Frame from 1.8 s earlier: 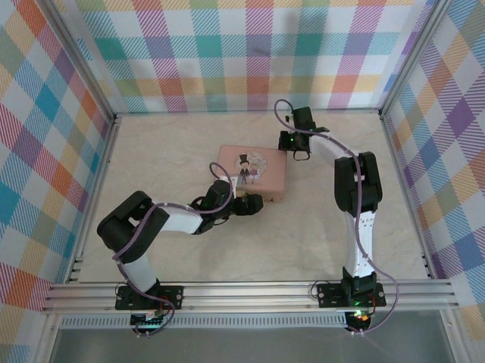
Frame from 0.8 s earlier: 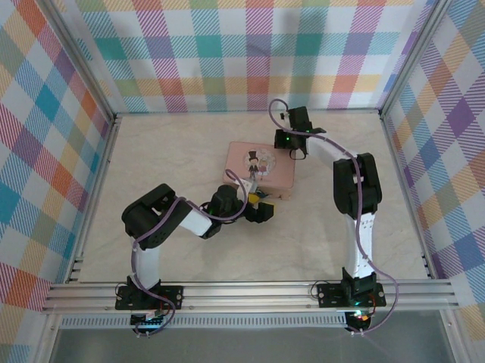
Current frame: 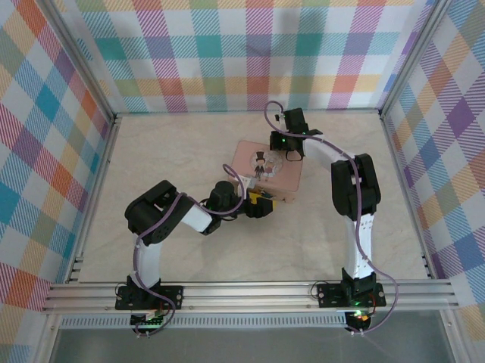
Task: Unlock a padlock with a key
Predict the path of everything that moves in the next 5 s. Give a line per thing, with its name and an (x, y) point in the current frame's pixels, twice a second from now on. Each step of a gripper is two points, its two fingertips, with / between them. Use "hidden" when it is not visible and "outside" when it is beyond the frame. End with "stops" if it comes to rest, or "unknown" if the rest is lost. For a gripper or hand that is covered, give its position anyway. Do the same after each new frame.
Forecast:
pink case with cartoon lid: (266, 171) (266, 170) (267, 171) (268, 173) (267, 173) (262, 169) (259, 167) (256, 166) (254, 165) (251, 164) (250, 164)
small teal padlock: (266, 195) (262, 194) (265, 195) (265, 196) (263, 196) (259, 192) (257, 190) (256, 189) (255, 189) (252, 188) (251, 187)
robot's left gripper: (264, 195)/(276, 202) (263, 193)/(277, 199) (265, 195)/(276, 200) (263, 195)/(275, 201) (263, 195)/(275, 201) (259, 192)/(271, 197) (258, 190)/(269, 196) (261, 190)/(271, 194) (258, 188)/(269, 192) (257, 189)/(267, 192) (255, 189)/(261, 190)
robot's right gripper: (272, 140)/(272, 140) (273, 139)/(274, 139) (273, 140)/(274, 140) (286, 139)/(287, 139) (318, 153)/(318, 153) (304, 156)/(305, 157) (295, 148)/(296, 148) (295, 147)/(295, 147) (292, 158)/(292, 158) (287, 159)/(288, 159) (287, 159)/(288, 159)

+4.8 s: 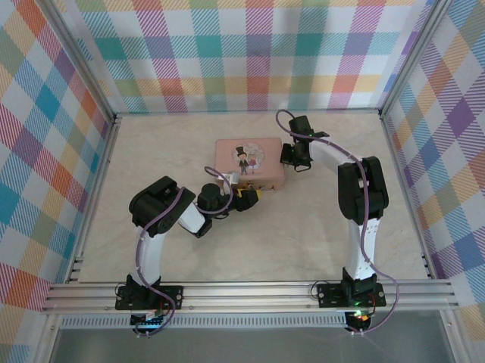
pink case with cartoon lid: (250, 164) (249, 163) (249, 163) (248, 162) (247, 162) (246, 161) (245, 161) (244, 160) stops
small teal padlock: (251, 188) (250, 186) (250, 185) (249, 184) (248, 183) (246, 183) (245, 182) stops
robot's left gripper: (254, 190)/(261, 191) (256, 188)/(260, 189) (256, 187)/(262, 188) (257, 186)/(261, 186) (255, 184)/(260, 185) (253, 184)/(258, 184) (250, 183)/(254, 183) stops

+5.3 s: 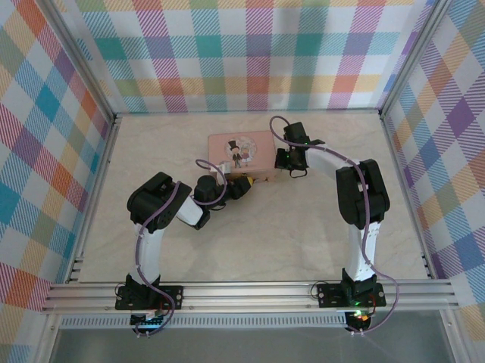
pink case with cartoon lid: (242, 158) (242, 159) (242, 158) (242, 158) (241, 157) (238, 158) (230, 158) stops
small teal padlock: (243, 178) (243, 178) (242, 179) (241, 178) (241, 178) hidden (225, 179) stops
robot's left gripper: (249, 183)/(253, 183) (248, 183)/(253, 183) (248, 188)/(253, 187) (248, 184)/(252, 183) (245, 184)/(251, 183) (241, 183)/(247, 181) (238, 185)/(242, 183) (225, 197)/(241, 190) (183, 184)/(208, 178) (202, 190)/(224, 189) (216, 186)/(235, 186)
robot's right gripper: (280, 162)/(280, 162) (279, 163)/(280, 163) (279, 163)/(279, 163) (278, 163)/(279, 164) (278, 164)/(278, 164) (274, 166)/(275, 166) (267, 169)/(267, 169) (276, 162)/(276, 162) (278, 147)/(278, 147) (263, 123)/(264, 123) (256, 121)/(257, 121)

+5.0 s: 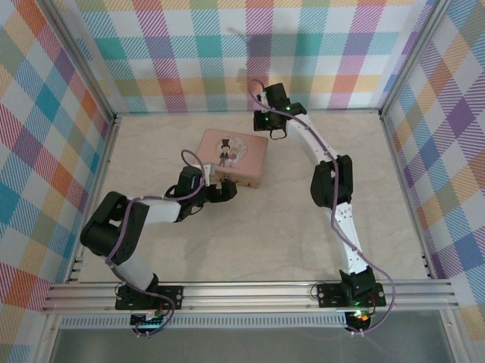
pink case with cartoon lid: (231, 158) (235, 156) (239, 155) (241, 156) (243, 157) (244, 157) (240, 157) (237, 157) (236, 157) (238, 159) (239, 163)
small teal padlock: (226, 181) (229, 178) (237, 179) (242, 179) (249, 181) (247, 181) (238, 179) hidden hidden hidden hidden
robot's left gripper: (215, 186)/(235, 187) (226, 177)/(244, 180) (238, 179)/(254, 183) (239, 177)/(258, 184) (251, 181)/(264, 189) (251, 181)/(265, 186) (247, 180)/(257, 181) (235, 180)/(246, 180) (235, 181)/(240, 181) (237, 183)/(239, 183) (238, 190)/(240, 189)
robot's right gripper: (256, 121)/(257, 121) (256, 128)/(256, 128) (259, 126)/(259, 126) (256, 127)/(256, 127) (256, 126)/(256, 126) (256, 127)/(256, 127) (256, 128)/(257, 128) (256, 130)/(256, 129) (255, 130)/(256, 130) (257, 131)/(257, 131) (277, 137)/(278, 137)

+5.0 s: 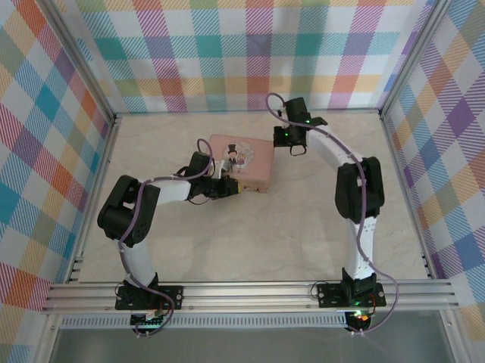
pink case with cartoon lid: (239, 163) (241, 162) (251, 156) (252, 153) (252, 151) (253, 150) (253, 149) stops
small silver key: hidden (285, 158) (276, 177) (275, 183) (275, 189) (271, 191) (268, 185) (266, 183) stops
robot's left gripper: (238, 190)/(240, 189) (243, 188)/(245, 188) (258, 180)/(260, 180) (261, 177)/(262, 176) (262, 174)/(263, 173) stops
robot's right gripper: (278, 138)/(278, 138) (288, 157)/(288, 157) (280, 176)/(280, 176) (281, 184)/(282, 184) (279, 187)/(280, 187) (274, 187)/(274, 187) (270, 182)/(270, 182) (269, 180)/(269, 180) stops

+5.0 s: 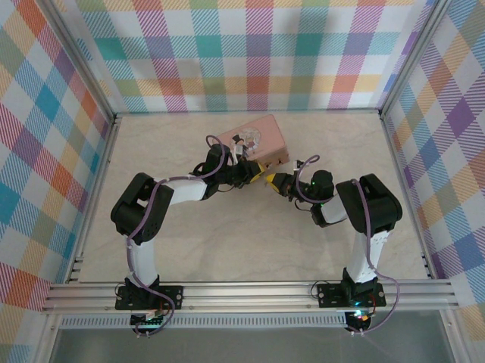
pink case with cartoon lid: (252, 146) (251, 144) (251, 144) (251, 144) (253, 154) (253, 163) (253, 163) (253, 163) (253, 163) (253, 164) (251, 167)
small silver key: (264, 180) (262, 178) (261, 174) (261, 170) (264, 180) (273, 185) (263, 190) hidden hidden hidden hidden
robot's left gripper: (264, 172)/(265, 171) (262, 171)/(263, 170) (263, 169)/(264, 168) (263, 167)/(264, 166) (262, 178)/(263, 177) (258, 186)/(260, 185) (259, 185)/(260, 184) (260, 184)/(261, 184) (260, 185)/(262, 184) (260, 185)/(261, 184) (252, 193)/(260, 188)
robot's right gripper: (268, 177)/(268, 177) (265, 176)/(265, 176) (264, 171)/(264, 172) (263, 168)/(263, 169) (265, 177)/(265, 182) (275, 184)/(278, 188) (265, 197)/(274, 195) (258, 190)/(268, 186) (254, 191)/(263, 187) (259, 189)/(259, 189) (257, 198)/(257, 198)

